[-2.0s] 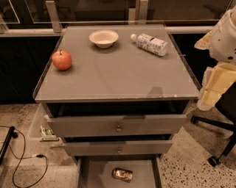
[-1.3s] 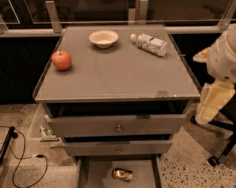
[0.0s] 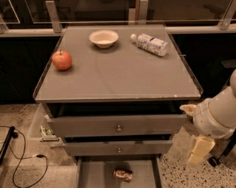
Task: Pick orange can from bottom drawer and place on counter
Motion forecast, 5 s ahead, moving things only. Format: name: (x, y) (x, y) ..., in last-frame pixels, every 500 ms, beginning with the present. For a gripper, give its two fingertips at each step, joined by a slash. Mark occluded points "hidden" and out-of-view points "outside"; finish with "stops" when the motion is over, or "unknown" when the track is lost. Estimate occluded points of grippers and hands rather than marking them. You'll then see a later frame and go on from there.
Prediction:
robot gripper: (180, 108)/(192, 163) (176, 120)/(187, 172) (171, 132)/(182, 182) (165, 145)/(176, 187) (156, 159)/(167, 187) (152, 163)/(161, 187) (151, 165)/(160, 187) (149, 166)/(157, 187) (148, 169)/(153, 187) (148, 168)/(151, 187) (144, 167)/(146, 187)

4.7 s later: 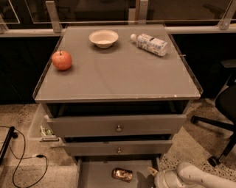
orange can: (122, 175) (122, 175) (122, 175) (122, 175) (122, 175) (122, 175) (122, 175) (122, 175) (122, 175) (122, 175) (127, 173)
robot gripper: (148, 168)/(151, 187) (142, 166)/(143, 187) (138, 164)/(137, 187) (134, 162)/(132, 187) (131, 161)/(128, 187) (129, 161)/(126, 187) (127, 160)/(124, 187) (125, 165)/(121, 186) (124, 168)/(121, 182) (124, 169)/(121, 181) (128, 167)/(126, 180)

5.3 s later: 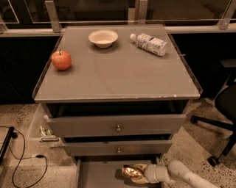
orange can: (132, 172) (141, 169) (144, 172) (148, 173) (154, 167) (156, 156) (156, 153) (155, 133) (153, 106) (151, 100) (146, 80)
robot gripper: (133, 166)/(131, 179) (142, 162)/(140, 177) (145, 165)/(143, 180) (148, 165)/(148, 182) (152, 159)/(154, 177) (155, 147)/(156, 166) (155, 145)/(157, 163) (152, 122)/(156, 143) (150, 95)/(155, 117) (149, 89)/(153, 111) (145, 69)/(147, 91)

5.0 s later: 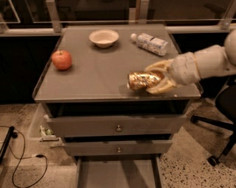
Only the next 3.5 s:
orange can: (146, 80) (141, 66) (138, 62) (137, 63) (137, 64) (137, 64) (138, 61) (124, 77)
robot gripper: (145, 69)/(147, 91) (142, 56)/(142, 76) (140, 52)/(137, 69) (140, 55)/(136, 71) (140, 55)/(135, 71) (140, 55)/(135, 71) (145, 55)/(136, 77) (146, 48)/(138, 84)

